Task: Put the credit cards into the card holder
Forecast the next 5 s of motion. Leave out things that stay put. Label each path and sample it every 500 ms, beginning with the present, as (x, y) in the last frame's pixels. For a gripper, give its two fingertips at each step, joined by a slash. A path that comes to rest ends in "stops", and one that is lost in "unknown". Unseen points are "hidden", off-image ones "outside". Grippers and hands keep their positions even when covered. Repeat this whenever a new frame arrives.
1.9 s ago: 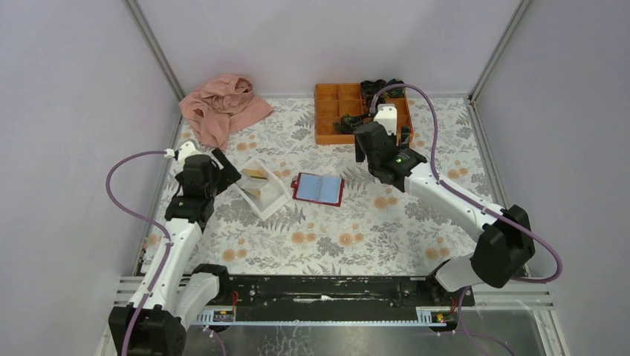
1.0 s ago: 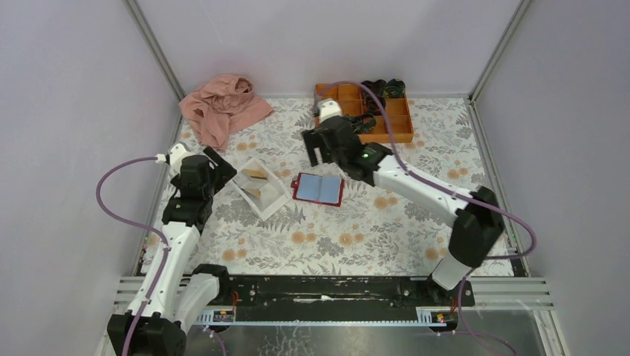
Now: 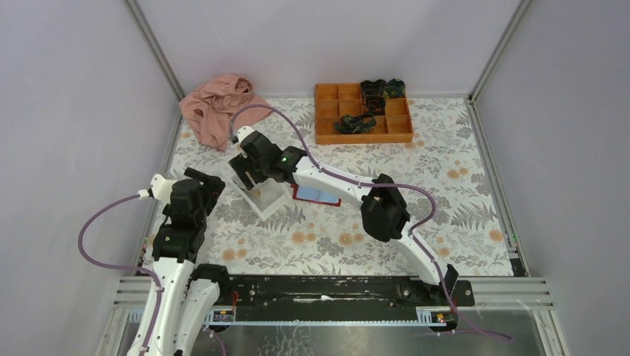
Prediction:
robot's right gripper: (244, 181)/(261, 167) (238, 182)/(254, 169) (238, 182)/(252, 172) (243, 176)/(250, 172) (246, 173)/(248, 172) (247, 171)/(248, 171) (252, 165)/(253, 164) (252, 167)/(256, 165) (252, 170)/(257, 167) (249, 170)/(257, 166) (244, 168)/(254, 163)

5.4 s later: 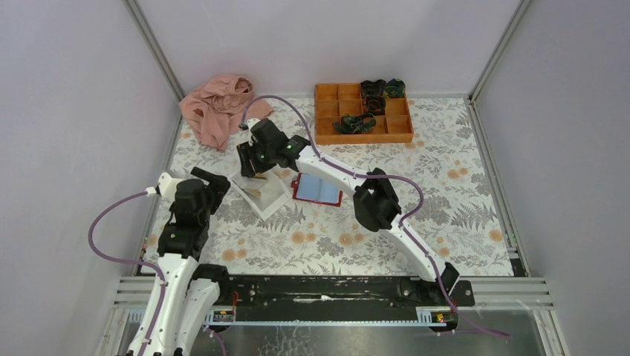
robot's right gripper: (243, 174)/(255, 168) (244, 179)/(252, 176) (245, 178)/(249, 176) (245, 178)/(249, 176) (244, 177)/(248, 175) (242, 174)/(248, 172) (240, 179)/(251, 174) (240, 182)/(249, 179) (243, 182)/(246, 180) (243, 180)/(245, 179) (247, 176)/(248, 175)

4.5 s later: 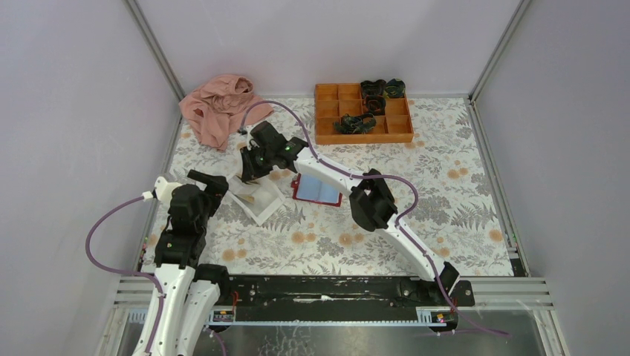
gold credit card: (250, 181) (248, 180) (250, 178) (252, 176) (275, 159) (300, 148) (304, 178) (300, 181) (296, 186) (296, 184) (296, 174)
robot's left gripper: (210, 199)/(224, 177) (211, 199)/(224, 177) (211, 199)/(225, 178) (212, 201)/(226, 180) (214, 189)/(232, 171) (249, 166)/(264, 160) (273, 169)/(281, 169) (284, 179)/(290, 179) (295, 181)/(297, 182) (297, 181)/(297, 181) (293, 167)/(293, 167)
robot's right gripper: (243, 180)/(245, 179) (247, 176)/(248, 175) (251, 172)/(252, 171) (254, 171)/(254, 171) (261, 151)/(261, 151) (309, 147)/(309, 147) (312, 169)/(312, 169) (309, 170)/(309, 170) (305, 176)/(305, 176) (306, 173)/(308, 174) (310, 167)/(315, 168)

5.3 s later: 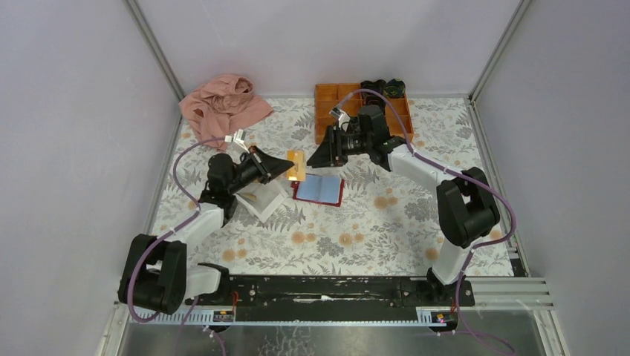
gold credit card: (296, 165) (298, 166) (299, 167) (303, 169) (318, 175) (326, 181) (326, 186) (323, 187) stops
robot's left gripper: (294, 161)/(294, 161) (299, 162)/(299, 162) (300, 161)/(300, 161) (296, 166)/(301, 159) (297, 175)/(299, 174) (309, 181)/(309, 181) (307, 189)/(307, 189) (300, 193)/(300, 193) stops
robot's right gripper: (307, 163)/(312, 165) (305, 161)/(309, 163) (307, 165)/(307, 165) (306, 168)/(306, 168) (322, 172)/(322, 172) (329, 178)/(329, 178) (329, 183)/(329, 183) stops

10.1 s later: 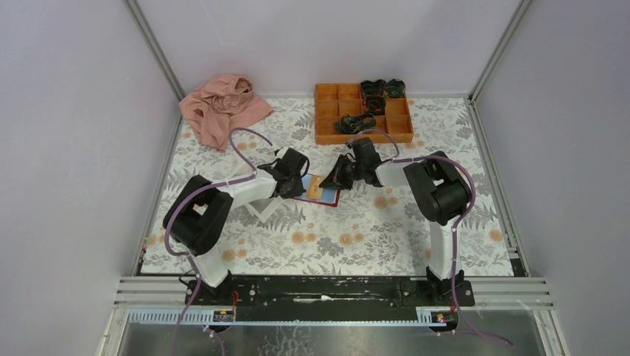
robot's left gripper: (299, 193)/(299, 193) (297, 194)/(297, 194) (287, 198)/(287, 198) (286, 194)/(287, 194) (288, 191)/(288, 191) (289, 191)/(289, 191) (293, 195)/(293, 195) stops
robot's right gripper: (321, 186)/(321, 186) (319, 187)/(319, 187) (318, 187)/(318, 187) (316, 187)/(316, 187) (313, 185)/(317, 187) (309, 184)/(316, 187) stops

